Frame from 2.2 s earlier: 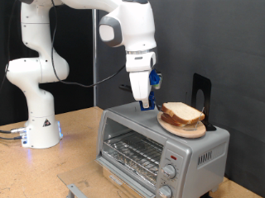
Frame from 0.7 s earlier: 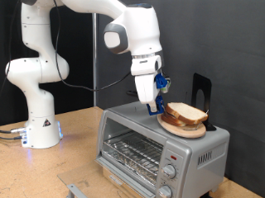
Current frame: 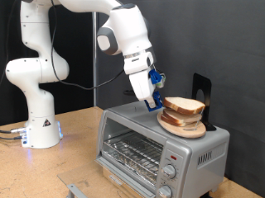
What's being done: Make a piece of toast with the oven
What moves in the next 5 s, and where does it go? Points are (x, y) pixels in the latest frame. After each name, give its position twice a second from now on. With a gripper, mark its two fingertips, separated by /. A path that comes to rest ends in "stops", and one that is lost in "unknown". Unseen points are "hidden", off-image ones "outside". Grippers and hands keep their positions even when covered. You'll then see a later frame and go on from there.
white bread slice: (184, 106) (181, 95) (173, 87) (159, 91) (135, 94) (120, 102) (112, 119) (105, 136) (101, 147) (102, 150) (103, 152)
spatula with blue grip block: (157, 102) (154, 94) (147, 85) (133, 90) (109, 92) (94, 99) (87, 114) (81, 130) (77, 140) (77, 143) (78, 146)
gripper: (153, 106)/(155, 102) (150, 98)/(152, 94) (142, 90)/(144, 85) (130, 95)/(132, 91) (103, 98)/(107, 93) (90, 98)/(95, 93) (82, 112)/(87, 106) (73, 129)/(80, 122) (70, 150)/(77, 143) (72, 151)/(77, 144) (73, 151)/(74, 144)

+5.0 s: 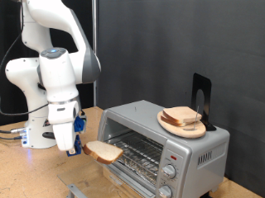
white bread slice: (103, 152) (113, 153) (117, 153) (122, 153) (126, 153) (126, 150) (132, 146) (145, 141) (150, 143) (147, 146) (146, 148)
spatula with blue grip block: (78, 146) (87, 146) (91, 146) (95, 146) (99, 145) (99, 141) (105, 136) (116, 130) (113, 130) (103, 133) (93, 133)
gripper: (73, 151)/(74, 144) (83, 152)/(83, 145) (96, 147)/(96, 141) (100, 146)/(100, 141) (95, 149)/(94, 144) (94, 145)/(93, 141) (100, 139)/(99, 135) (111, 133)/(110, 130) (109, 134)/(108, 130) (98, 136)/(98, 131) (87, 136)/(89, 131)

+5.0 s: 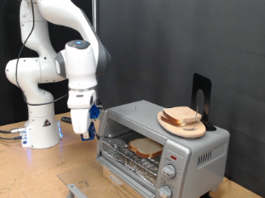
spatula with blue grip block: (93, 133) (90, 132) (79, 118) (77, 108) (96, 97) (119, 88) (135, 92) (143, 98) (143, 101) (143, 103) (143, 104)
gripper: (87, 136)/(89, 131) (84, 136)/(86, 130) (71, 122)/(75, 118) (68, 115)/(72, 110) (94, 99)/(95, 94) (116, 92)/(115, 89) (134, 93)/(133, 90) (140, 102)/(138, 98) (140, 106)/(138, 102) (140, 107)/(138, 100) (136, 98)/(135, 91)

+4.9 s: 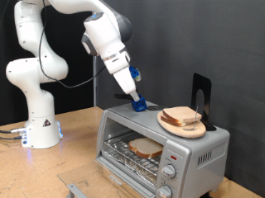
gripper: (137, 100)/(136, 92) (134, 96)/(133, 88) (124, 93)/(125, 86) (96, 92)/(100, 84) (82, 91)/(88, 81) (73, 92)/(88, 75) (75, 91)/(90, 72) (64, 101)/(80, 81) (60, 102)/(74, 80) (35, 117)/(49, 94) (23, 137)/(38, 113)

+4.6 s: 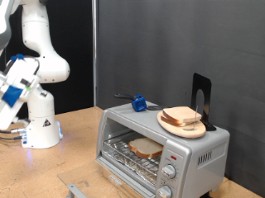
glass oven door: (104, 186) (104, 186) (104, 186) (104, 186) (104, 186) (104, 186) (103, 181) (106, 168) (121, 154) (131, 151) (131, 151)
gripper: (31, 121)/(45, 98) (23, 137)/(38, 113) (23, 149)/(39, 126) (28, 171)/(45, 148) (44, 182)/(60, 161) (65, 186)/(79, 165) (70, 166)/(80, 143) (77, 150)/(86, 126) (101, 133)/(107, 109) (107, 125)/(114, 102) (91, 129)/(99, 106)

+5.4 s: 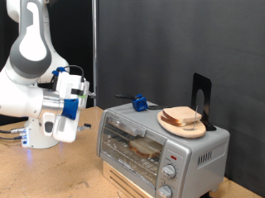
gripper: (90, 125)/(95, 100) (94, 138)/(100, 112) (105, 147)/(109, 120) (116, 168)/(122, 139) (123, 175)/(129, 146) (134, 189)/(140, 159) outside/(143, 168) outside/(152, 184) outside/(160, 184) outside/(167, 182) outside/(167, 182)

